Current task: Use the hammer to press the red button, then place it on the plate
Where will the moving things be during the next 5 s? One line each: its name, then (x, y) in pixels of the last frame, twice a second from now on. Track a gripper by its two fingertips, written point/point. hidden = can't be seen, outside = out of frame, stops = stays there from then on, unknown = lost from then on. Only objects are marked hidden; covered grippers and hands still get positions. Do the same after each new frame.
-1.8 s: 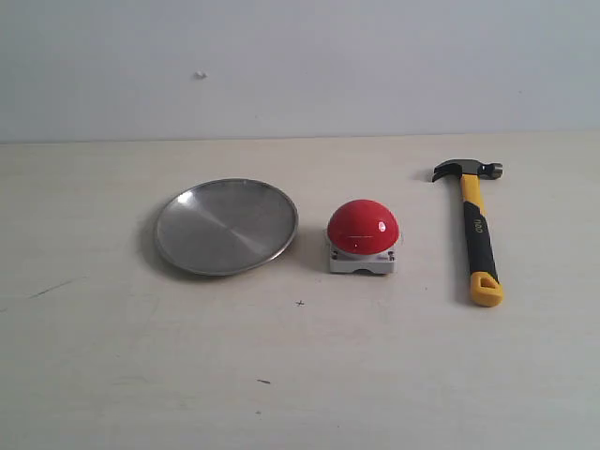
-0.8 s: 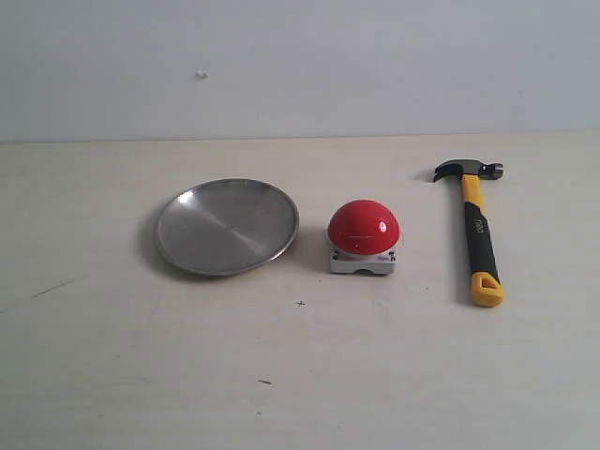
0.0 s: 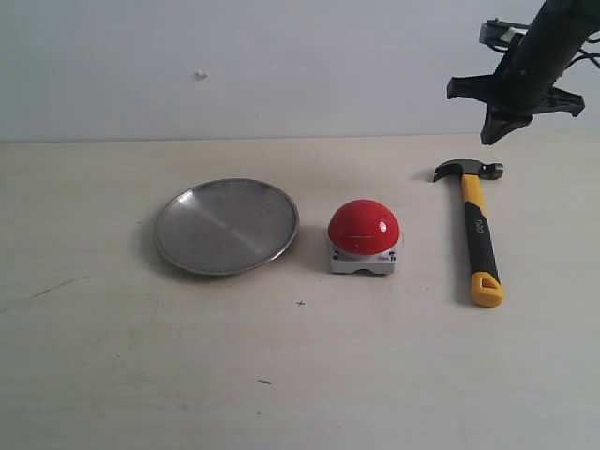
black and yellow claw hammer: (478, 229) (478, 229) (478, 229) (479, 229) (484, 224) (497, 184) (480, 103) (481, 32) (515, 47) (573, 118) (550, 141)
robot's right gripper: (484, 141)/(485, 141) (451, 179)/(483, 185) (448, 185)/(479, 190) (452, 196)/(484, 199) (457, 196)/(479, 199) (463, 162)/(485, 163) (446, 125)/(469, 124) (451, 39)/(477, 37) (487, 7)/(518, 7) (556, 54)/(590, 60) (485, 73)/(517, 77)

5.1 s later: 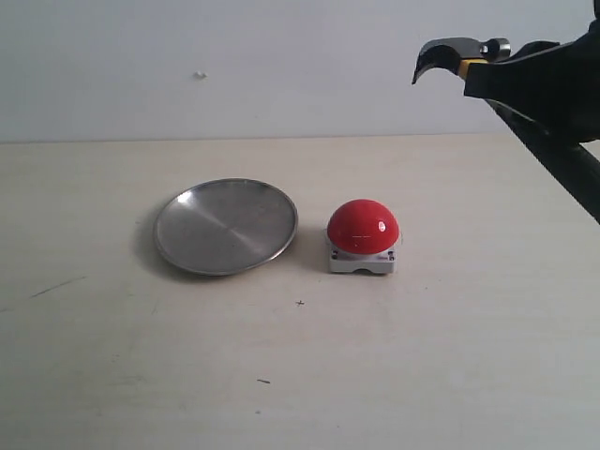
black and yellow claw hammer: (544, 143) (549, 157) (556, 153) (562, 152) (568, 152) (567, 154) (565, 155) (562, 158) (559, 160) (559, 167) (554, 176)
robot's left gripper: outside outside (45, 158)/(36, 138) (372, 181)/(383, 151) (544, 197)/(574, 164) (584, 200)/outside (598, 208)/outside outside (596, 208)/outside (597, 205)/outside (594, 214)/outside
robot's right gripper: (478, 70)/(509, 74) (480, 89)/(511, 92) (487, 87)/(519, 89) (510, 88)/(542, 93) (520, 85)/(553, 91) (520, 85)/(553, 91) (519, 85)/(552, 92) (504, 92)/(536, 96) stops

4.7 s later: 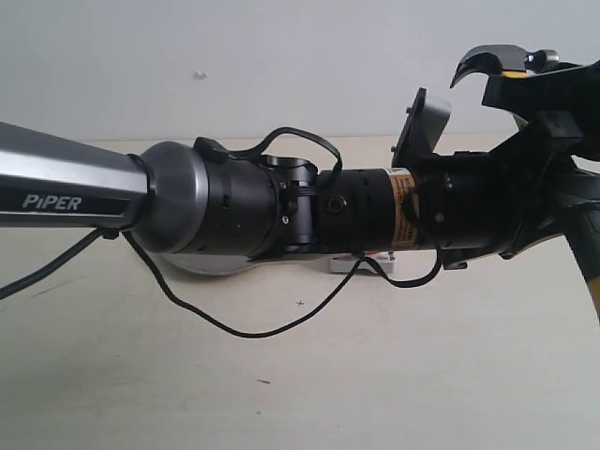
black and yellow claw hammer: (559, 171) (551, 180) (543, 189) (496, 167) (433, 167) (354, 170) (260, 156) (230, 203) (262, 200) (291, 209) (288, 289)
robot's left gripper: (594, 210)/outside (591, 214)/outside (568, 208)/(594, 189) (515, 183)/(537, 165) (428, 202)/(449, 196) (384, 159)/(407, 161) (276, 166)/(300, 171) (221, 215)/(246, 223) (249, 214)/(273, 223) (277, 154)/(302, 162) (276, 300)/(298, 310)
robot's right gripper: (505, 91)/(537, 98) (502, 92)/(533, 99) (478, 90)/(540, 103) (514, 53)/(580, 69) (572, 80)/outside outside outside outside stops

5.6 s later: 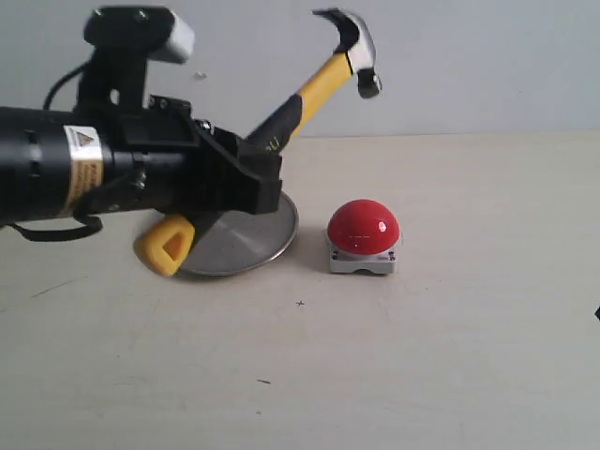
black and yellow claw hammer: (267, 141) (238, 158) (209, 176) (188, 192) (203, 202) (211, 214) (213, 214) (216, 216) (222, 225) stops
robot's left gripper: (254, 152)/(280, 160) (184, 107)/(207, 105) (159, 150)/(175, 142) (201, 205)/(214, 195) (209, 224)/(223, 217) (210, 234)/(224, 227) (211, 227)/(225, 220) (210, 235)/(232, 226) (185, 205)/(211, 198) (122, 165)/(123, 165) outside

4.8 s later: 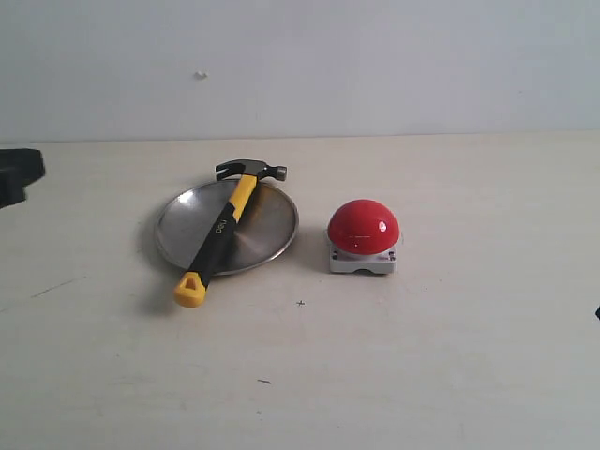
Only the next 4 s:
robot's left gripper: (34, 155)/(34, 155) outside outside outside outside stops

